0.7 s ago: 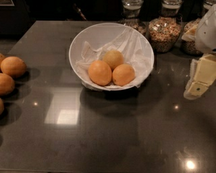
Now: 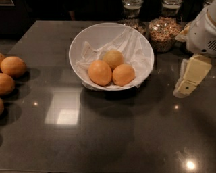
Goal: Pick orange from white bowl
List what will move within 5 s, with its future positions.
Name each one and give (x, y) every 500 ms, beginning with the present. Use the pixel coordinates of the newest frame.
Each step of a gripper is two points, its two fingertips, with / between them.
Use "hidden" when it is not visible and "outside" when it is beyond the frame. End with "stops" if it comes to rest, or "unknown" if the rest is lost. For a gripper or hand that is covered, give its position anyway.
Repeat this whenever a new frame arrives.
robot gripper with cream fingers: (179, 95)/(177, 39) (159, 92)/(165, 40) (145, 91)/(154, 42) (134, 91)/(146, 46) (124, 90)/(137, 49) (122, 87)/(134, 51) (121, 84)/(132, 52) (119, 82)/(129, 54) (116, 83)/(126, 54) (116, 85)/(126, 57) (116, 86)/(126, 60)

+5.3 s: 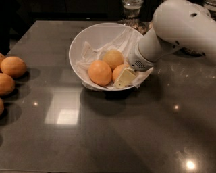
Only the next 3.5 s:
orange: (124, 75) (124, 75) (124, 75) (123, 74) (122, 66) (122, 56) (125, 47) (127, 42)
robot gripper with cream fingers: (116, 87)/(126, 63) (117, 86)/(125, 65) (117, 86)/(125, 65) (117, 85)/(125, 64) (116, 78)/(124, 56) (116, 69)/(125, 45) (120, 61)/(126, 35) (123, 57)/(127, 30)

